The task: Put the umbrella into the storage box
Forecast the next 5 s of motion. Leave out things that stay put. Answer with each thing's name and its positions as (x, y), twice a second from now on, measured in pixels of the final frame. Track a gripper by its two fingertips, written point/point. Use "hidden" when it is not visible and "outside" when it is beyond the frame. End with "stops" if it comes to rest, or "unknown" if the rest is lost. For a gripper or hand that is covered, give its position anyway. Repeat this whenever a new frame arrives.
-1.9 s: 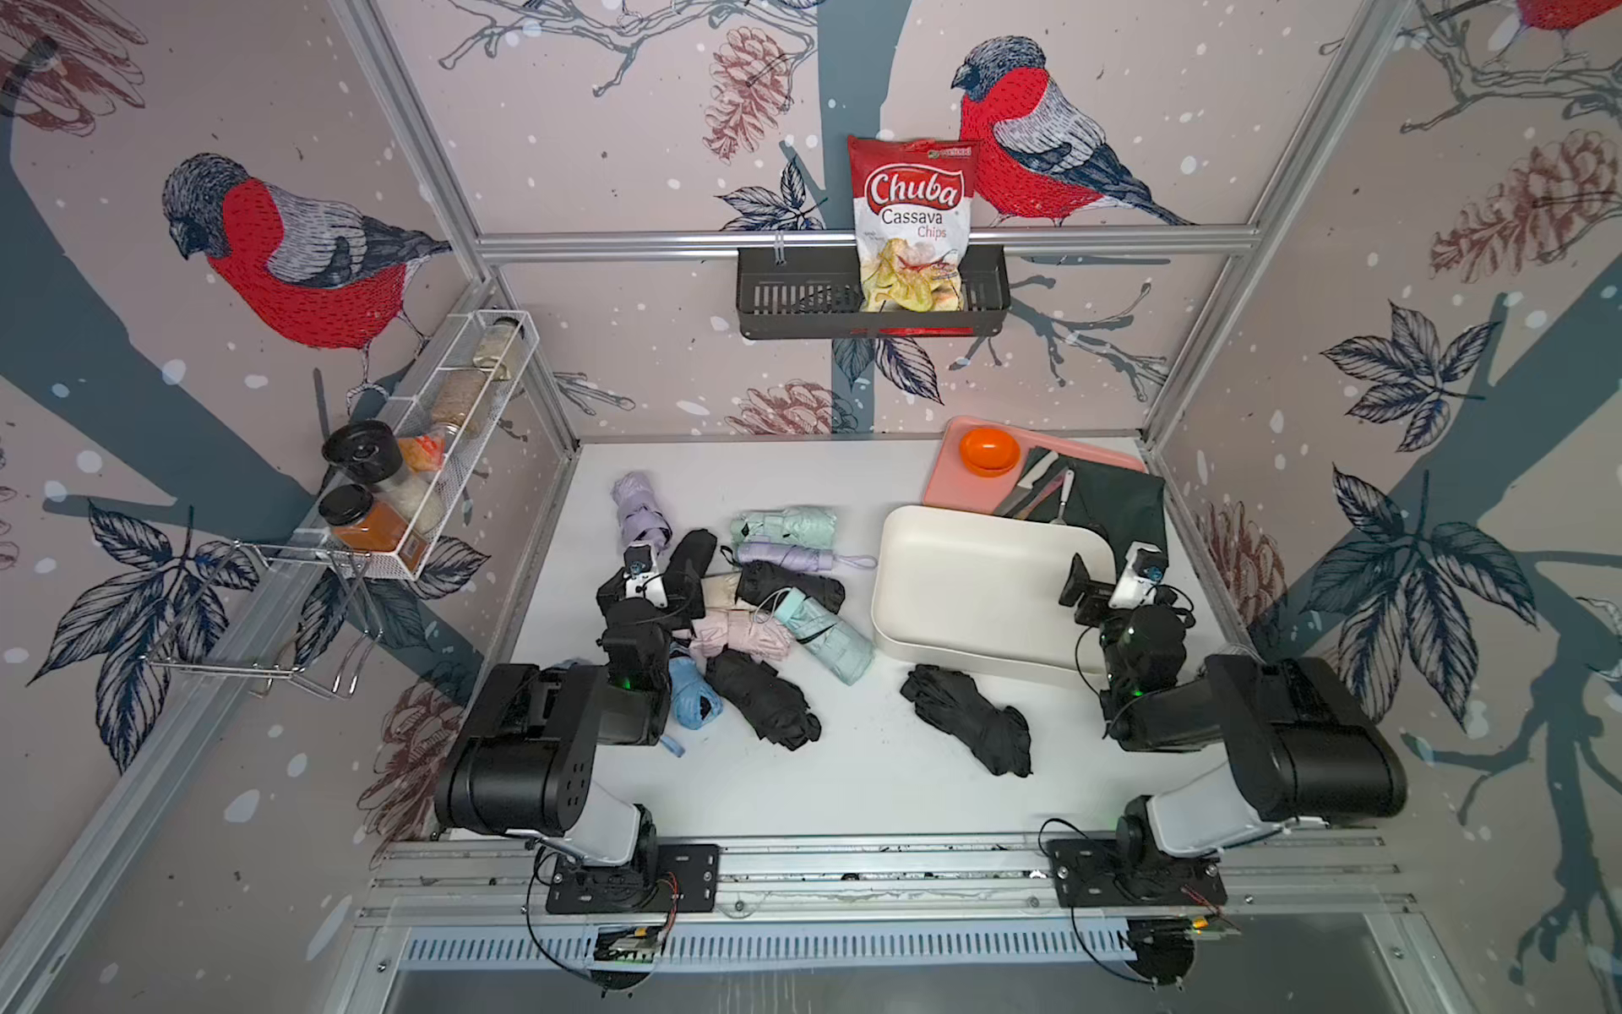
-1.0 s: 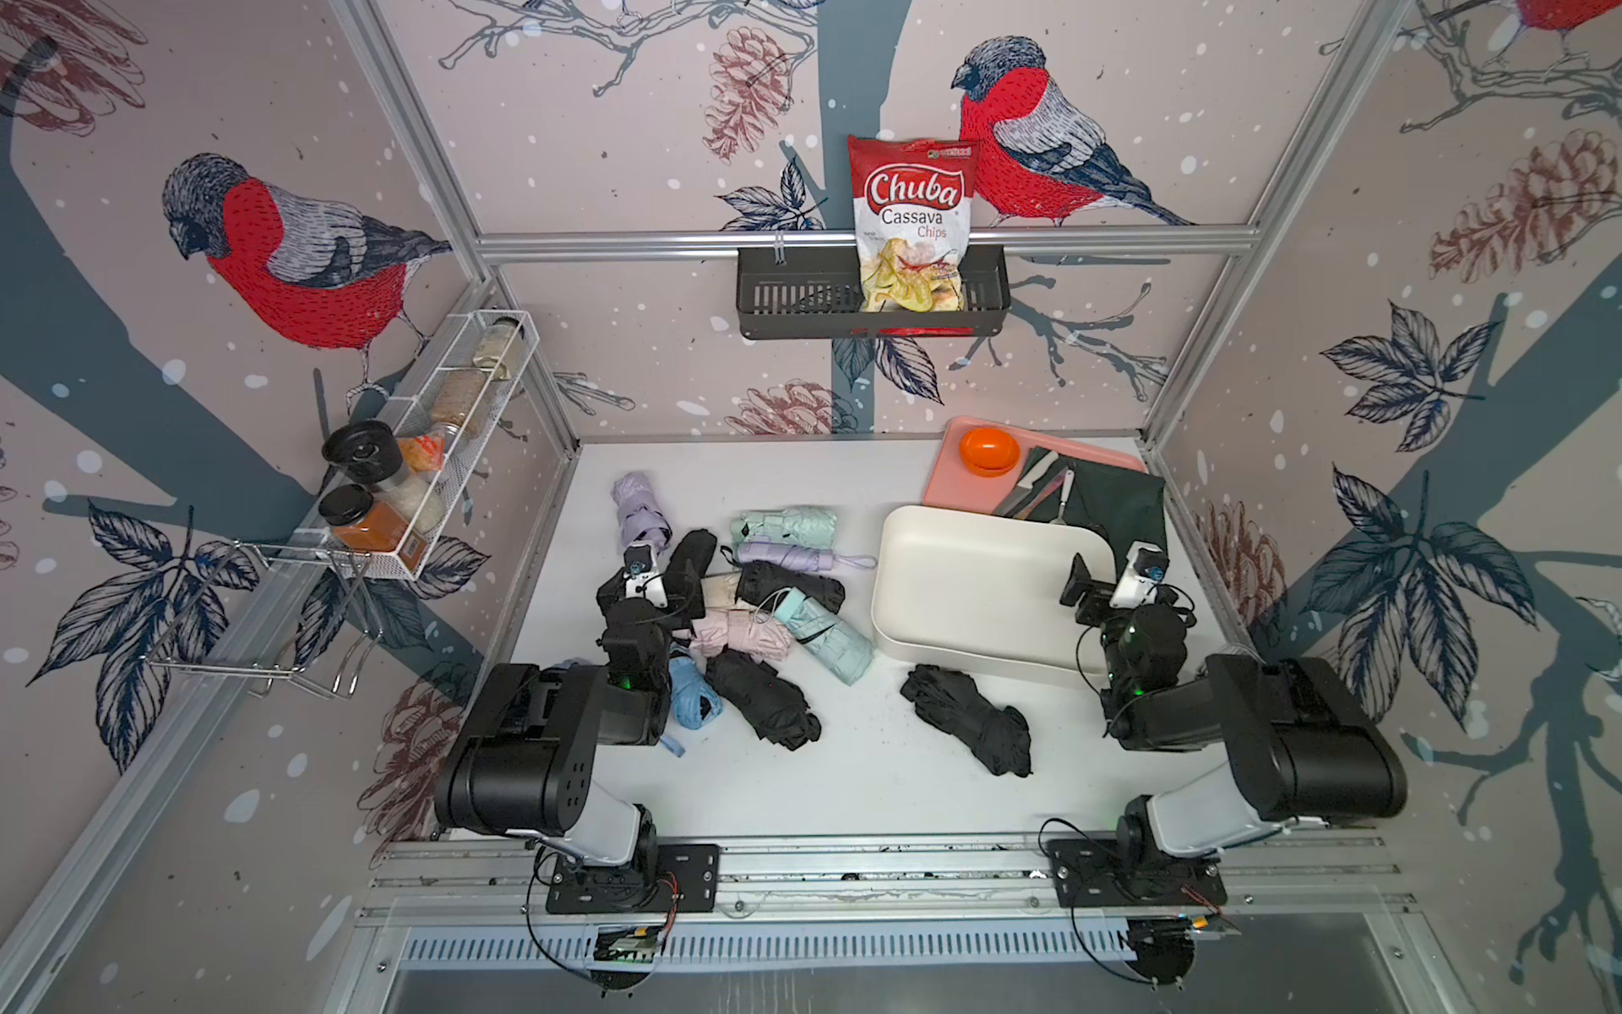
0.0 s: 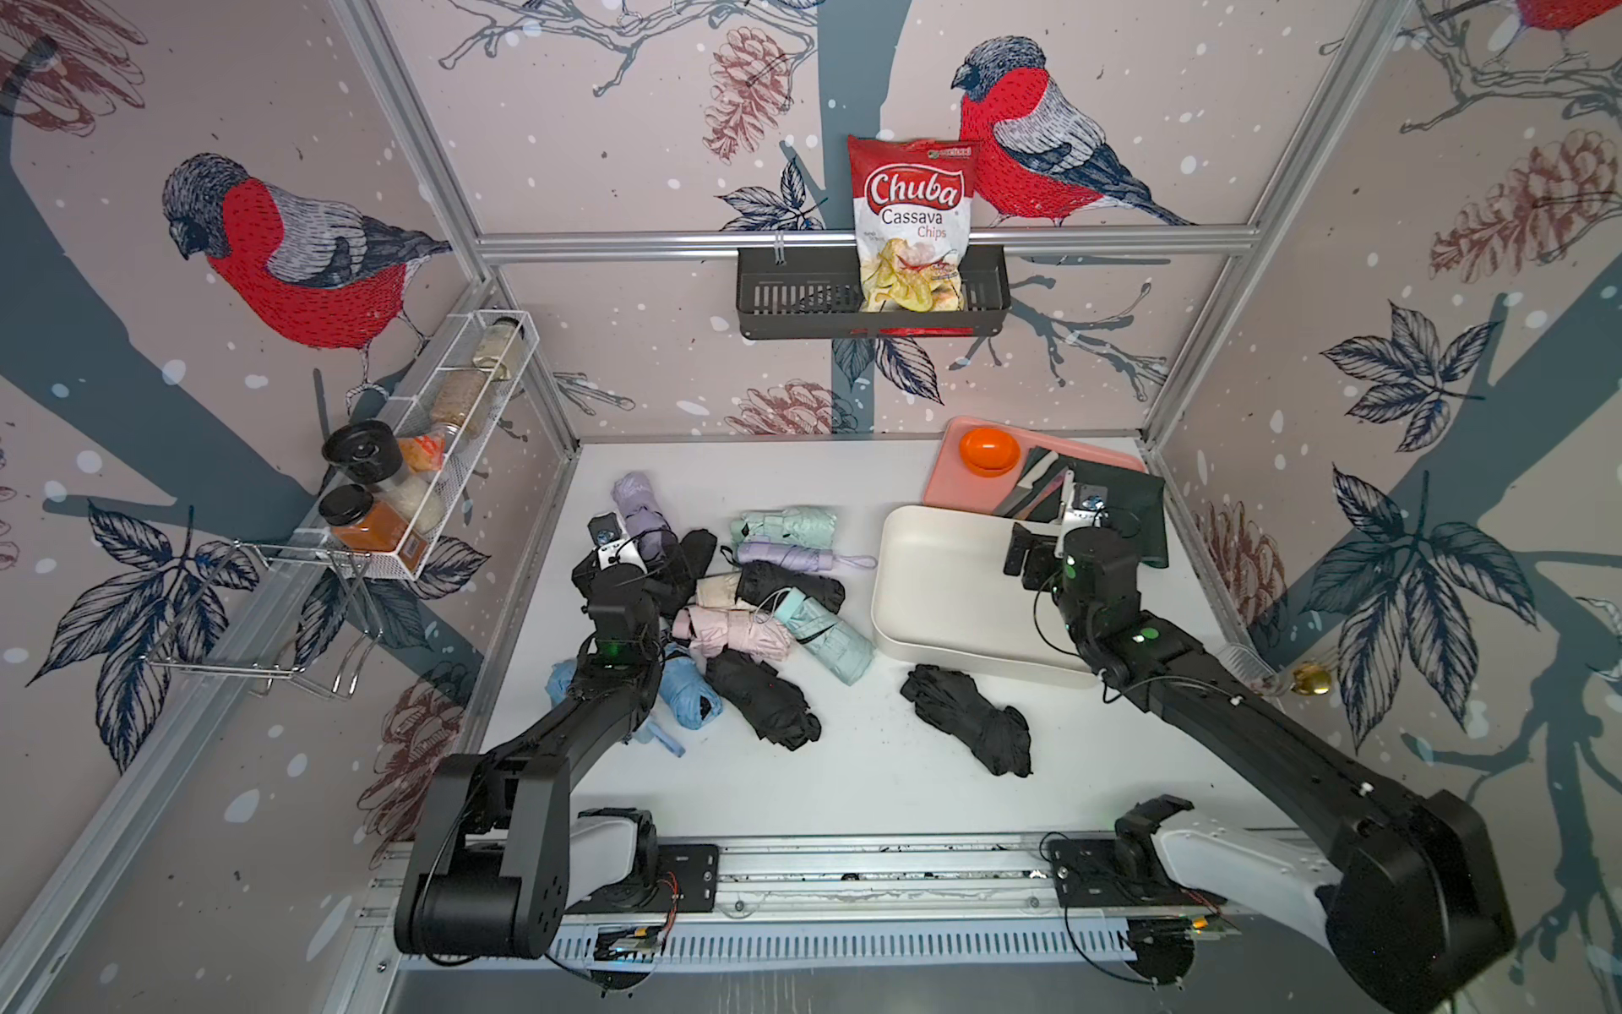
black folded umbrella: (968, 717) (968, 717) (968, 717) (968, 717) (963, 717) (931, 718) (893, 705) (964, 634) (1058, 599) (1039, 597) (961, 587)
robot's left gripper: (601, 548)/(664, 530) (609, 545)/(671, 521) (610, 548)/(671, 523) (609, 554)/(670, 528) (601, 558)/(662, 530) (597, 561)/(658, 532) (592, 557)/(653, 527) (618, 530)/(678, 505) (744, 527)/(802, 520) (825, 545)/(874, 548) (819, 558)/(860, 558)
robot's right gripper: (1017, 527)/(1085, 534) (927, 637)/(991, 619) (924, 706)/(976, 684) (928, 725)/(981, 701) (928, 732)/(975, 707) (916, 728)/(938, 713) (870, 709)/(882, 700) (948, 587)/(964, 585) (1059, 580)/(1075, 585) (1027, 577)/(1041, 582) (938, 566)/(950, 570)

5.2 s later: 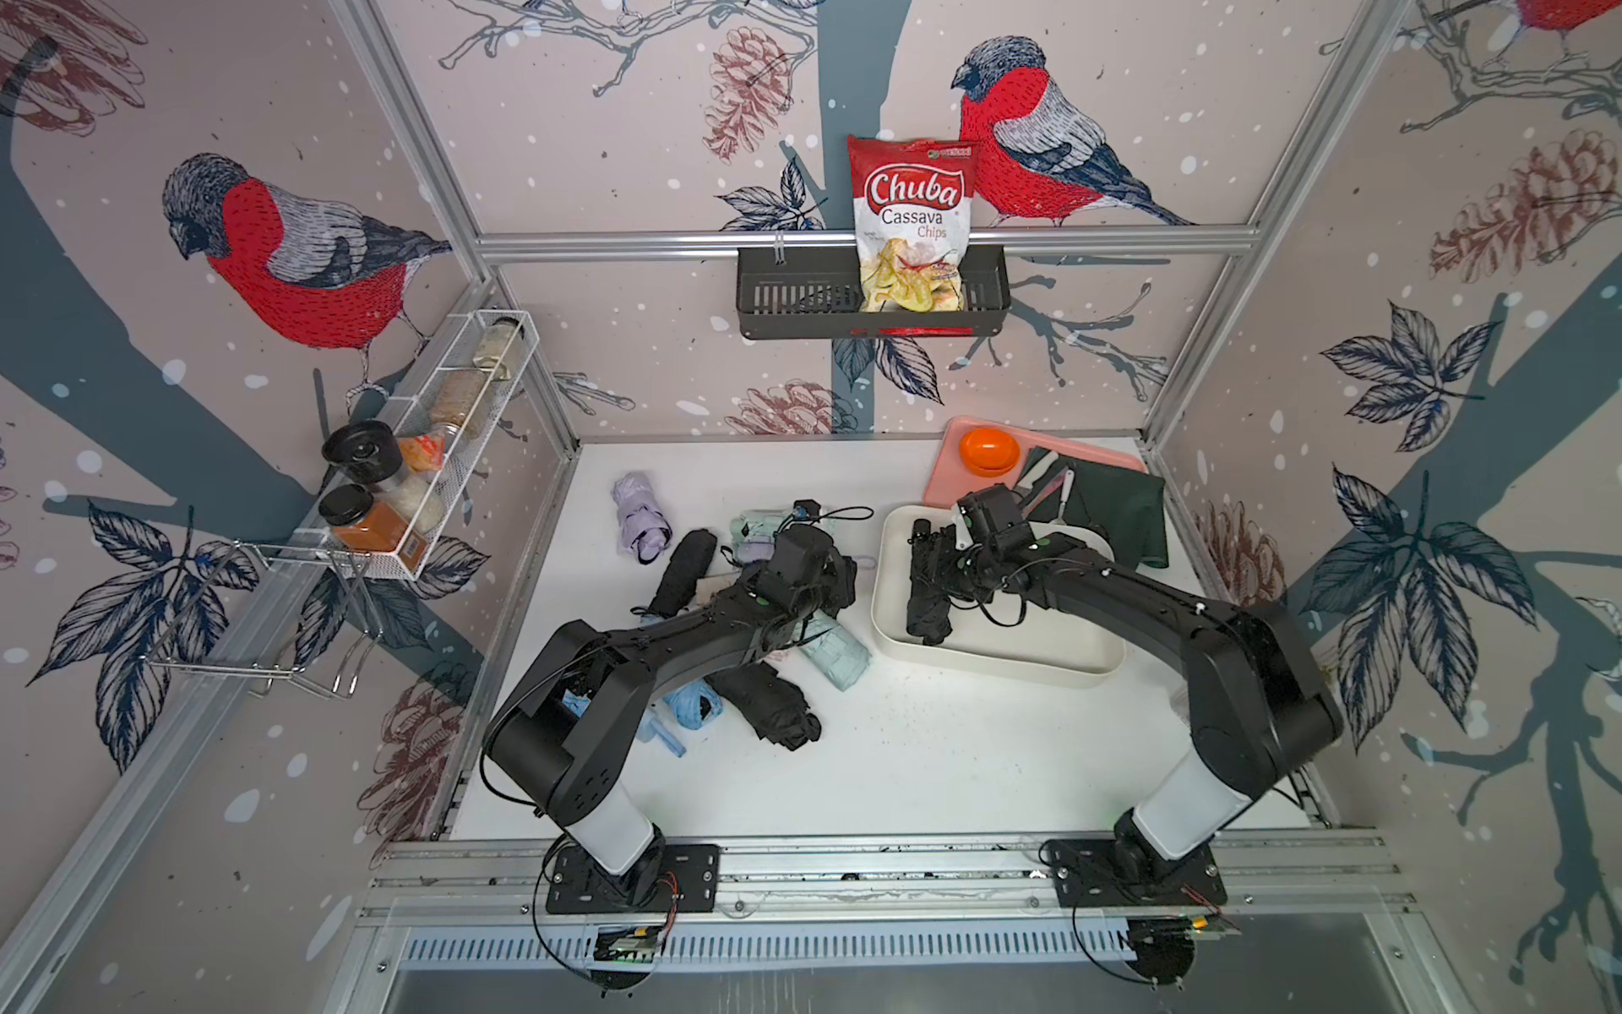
black folded umbrella: (930, 583) (907, 588) (897, 588) stops
robot's left gripper: (822, 567)/(855, 567) (834, 577)/(856, 578) (839, 579)/(859, 579) (840, 578)/(858, 578) (841, 577)/(858, 577) (826, 562)/(844, 561) (771, 562)/(798, 557) (691, 567)/(739, 547) stops
robot's right gripper: (921, 572)/(932, 577) (898, 584)/(909, 589) (884, 582)/(905, 593) (885, 584)/(917, 599) (887, 577)/(922, 593) (902, 586)/(918, 593) (894, 571)/(919, 580) (819, 591)/(852, 572) (800, 631)/(827, 597) (802, 648)/(824, 616) (803, 638)/(813, 625)

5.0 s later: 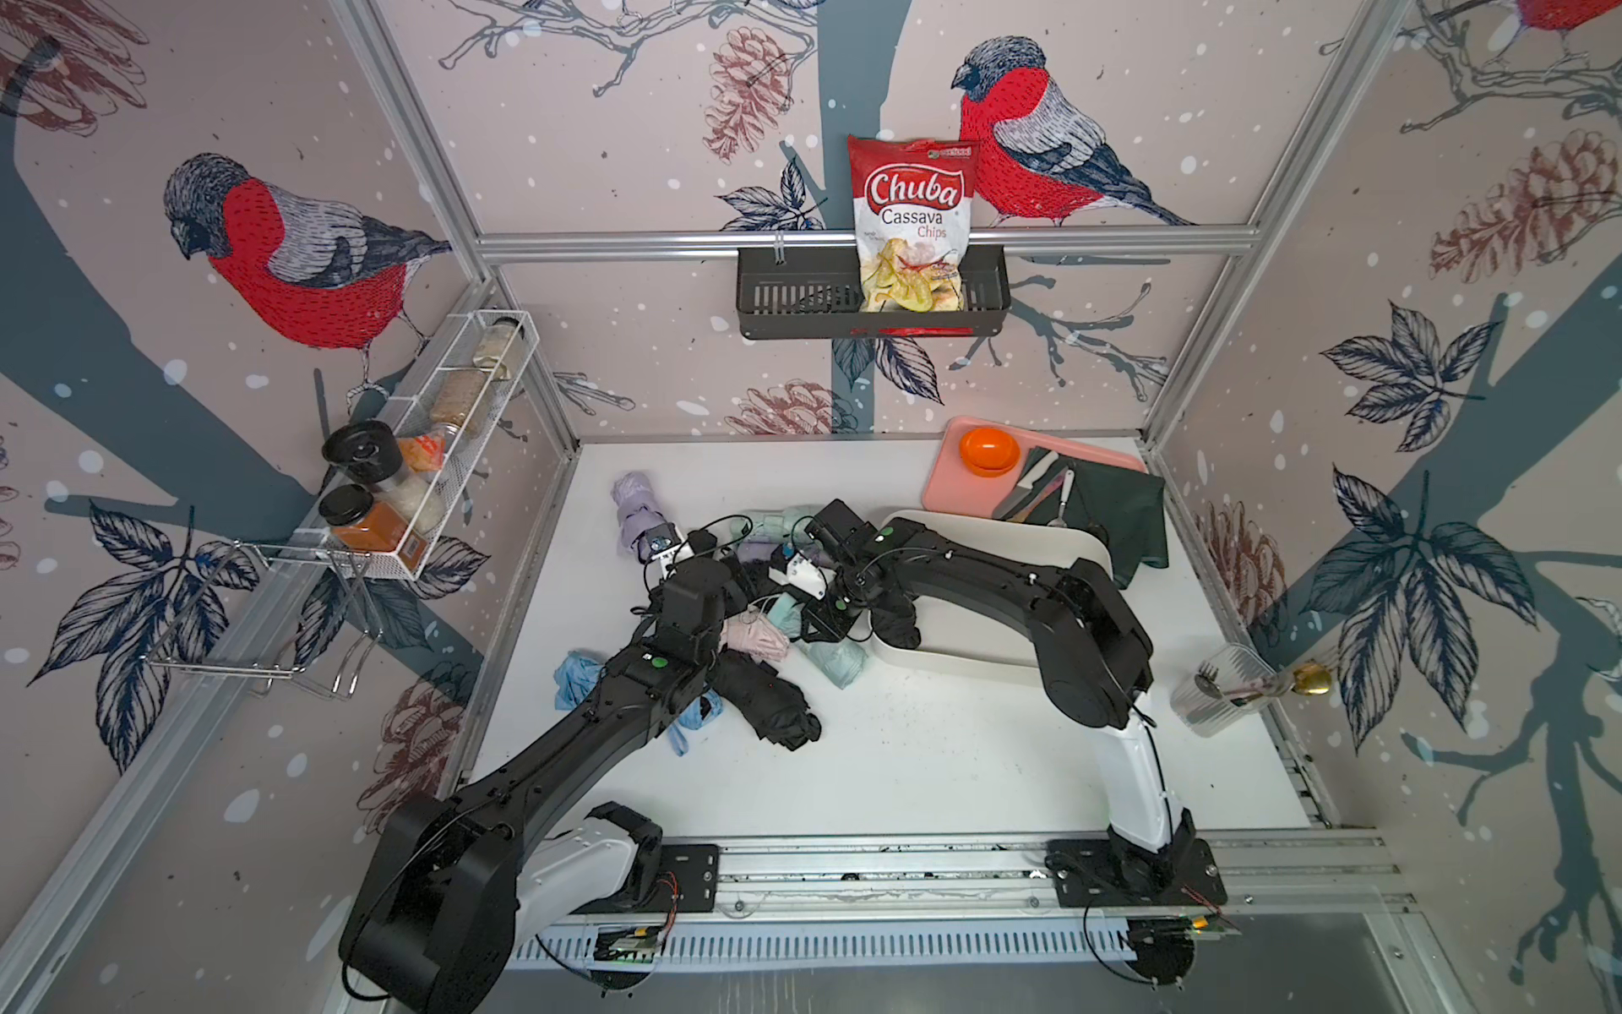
light teal folded umbrella: (816, 636) (816, 606) (898, 555) (961, 558) (966, 586) (953, 595) (934, 591) stops
robot's left gripper: (685, 575)/(733, 555) (687, 572)/(735, 553) (713, 557)/(762, 541) (783, 561)/(838, 555) (807, 566)/(861, 561) (810, 577)/(857, 573) (826, 585)/(861, 584) (836, 588)/(865, 587) (845, 593)/(867, 593) (842, 590)/(866, 590) (828, 587)/(855, 585)
robot's right gripper: (803, 638)/(813, 625) (806, 597)/(814, 592) (887, 539)/(898, 539) (958, 549)/(969, 552) (965, 575)/(976, 578) (954, 586)/(965, 590) (933, 581)/(944, 585) (913, 576)/(936, 586) (914, 583)/(924, 588) (914, 577)/(929, 584) (916, 577)/(938, 586)

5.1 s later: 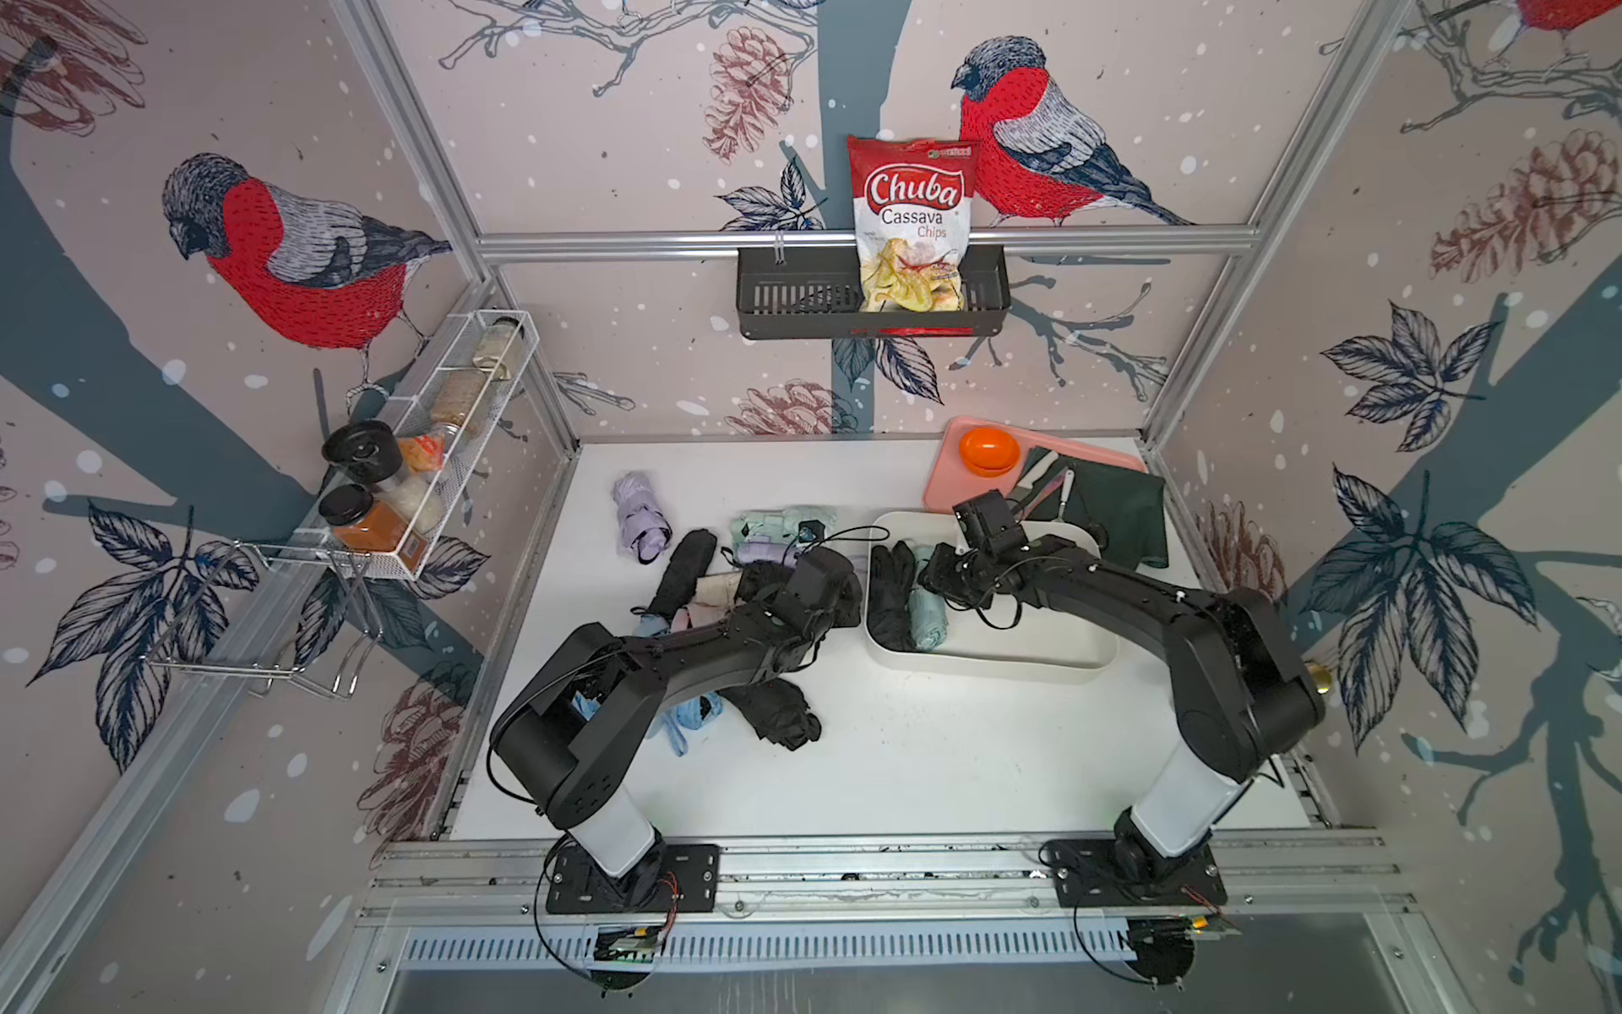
black folded umbrella: (791, 593) (791, 593) (791, 593) (791, 593) (791, 593) (790, 593) (789, 593) (790, 591) (828, 549) (884, 533) (951, 574)
robot's left gripper: (828, 587)/(855, 585) (834, 586)/(856, 585) (831, 585)/(856, 584) (760, 575)/(797, 563) (668, 600)/(721, 563) (662, 607)/(714, 569) (667, 610)/(719, 573) (671, 609)/(722, 572) (666, 602)/(717, 564) (704, 581)/(759, 553) (771, 574)/(824, 564)
robot's right gripper: (919, 579)/(937, 587) (916, 585)/(929, 591) (920, 582)/(946, 593) (858, 553)/(896, 546) (777, 573)/(807, 544) (768, 605)/(789, 574) (767, 602)/(787, 573) (772, 597)/(783, 582) (791, 537)/(798, 532) (906, 515)/(915, 515) (970, 563)/(979, 566)

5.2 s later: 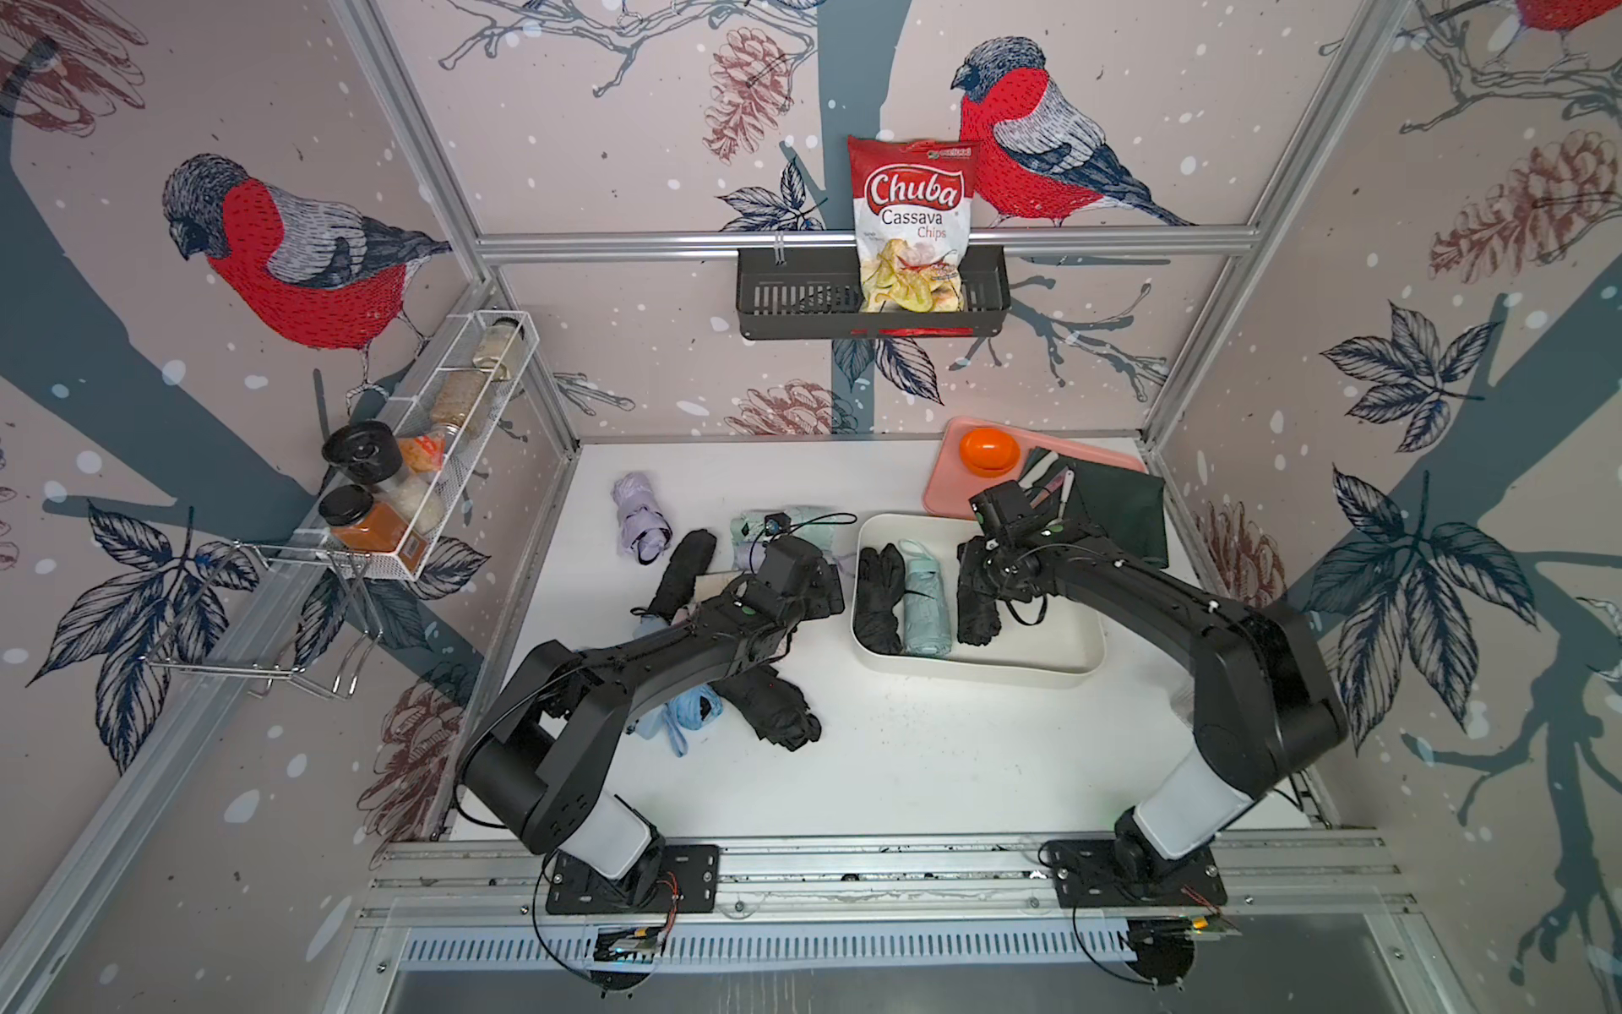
black folded umbrella: (978, 591) (966, 591) (945, 598) (936, 586) (940, 605) (931, 606) (935, 606) (943, 604) (955, 603) stops
robot's left gripper: (783, 584)/(835, 576) (795, 590)/(842, 585) (816, 593)/(844, 590) (822, 599)/(850, 597) (822, 600)/(851, 597) (822, 601)/(852, 598) (825, 602)/(854, 599) (823, 599)/(852, 596) (822, 596)/(851, 592) (811, 589)/(843, 585) (681, 599)/(735, 568)
robot's right gripper: (973, 576)/(982, 579) (964, 585)/(973, 587) (935, 585)/(944, 587) (931, 574)/(939, 577) (937, 591)/(944, 596) (923, 592)/(932, 595) (916, 585)/(942, 594) (916, 574)/(951, 586) (927, 573)/(963, 586) (940, 564)/(978, 574) (821, 599)/(863, 583)

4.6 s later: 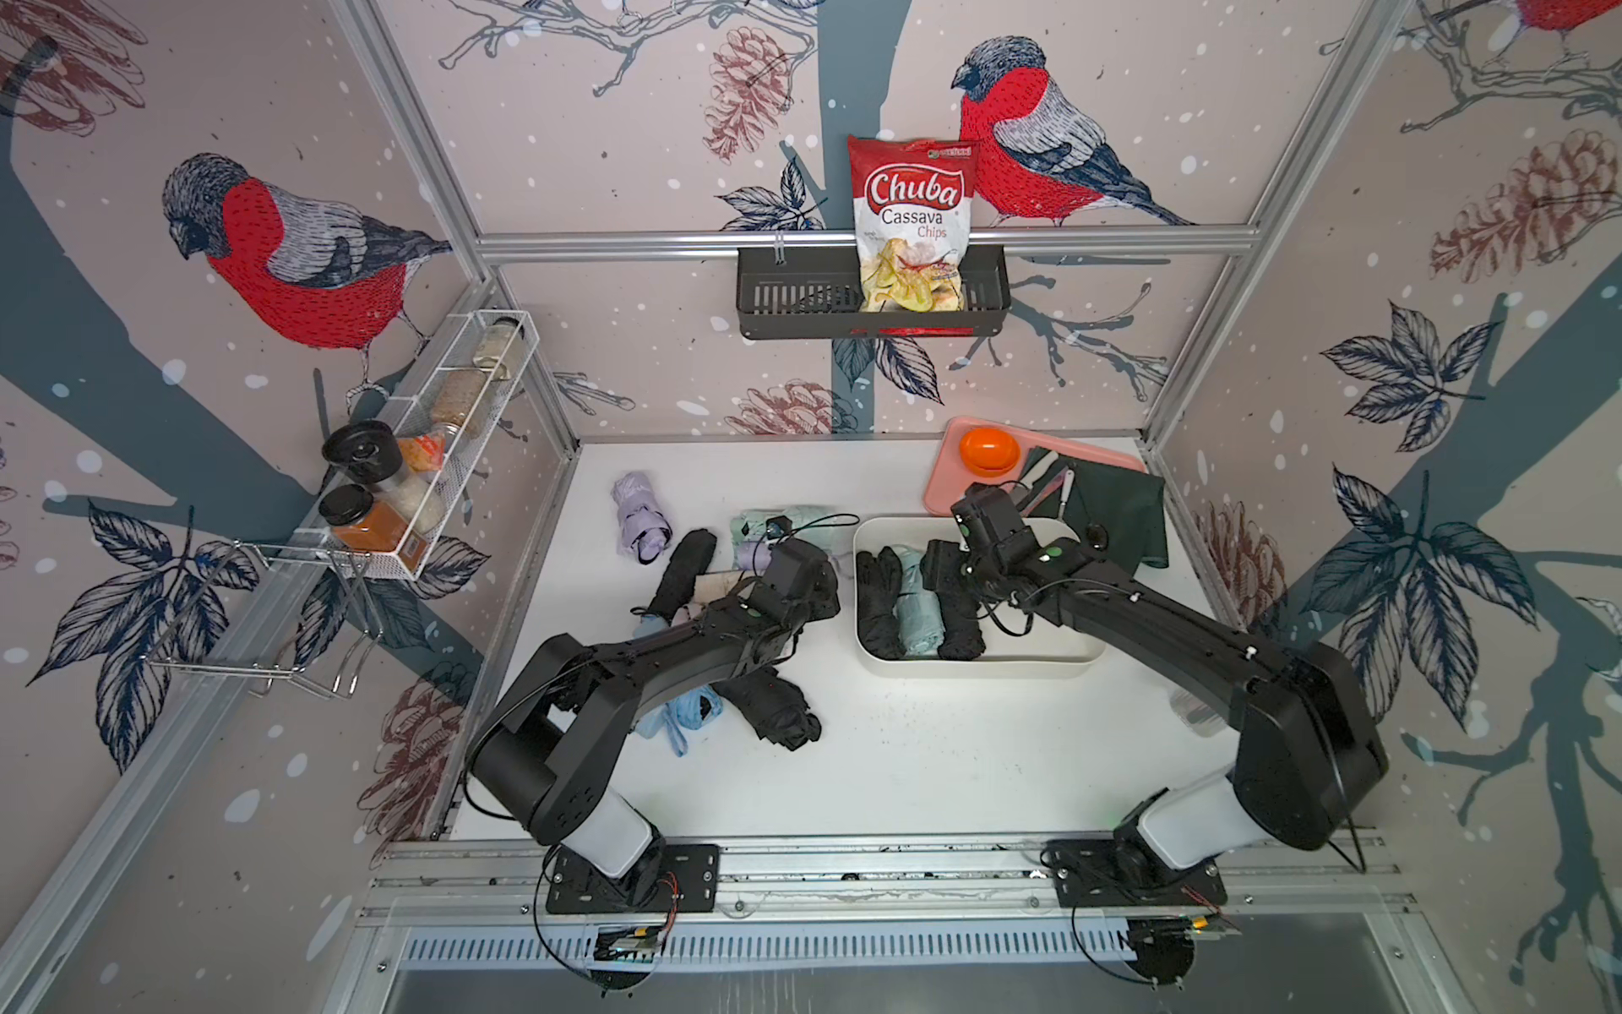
black folded umbrella: (763, 697) (763, 697) (763, 698) (764, 698) (769, 692) (774, 686) (855, 608) (947, 572) (997, 596) (1005, 606) (985, 606)
robot's left gripper: (797, 586)/(831, 580) (651, 604)/(705, 567) (579, 643)/(625, 588) (579, 652)/(624, 596) (586, 652)/(632, 597) (588, 652)/(633, 597) (600, 640)/(648, 591) (649, 609)/(700, 573) (715, 596)/(766, 574) (767, 595)/(815, 585) (796, 607)/(839, 602)
robot's right gripper: (922, 565)/(963, 571) (791, 620)/(832, 598) (740, 696)/(775, 659) (738, 711)/(768, 674) (742, 709)/(770, 675) (755, 686)/(762, 679) (824, 608)/(835, 602) (977, 557)/(990, 557) (1015, 583)/(1028, 584) (1001, 600)/(1013, 601) (985, 593)/(997, 593)

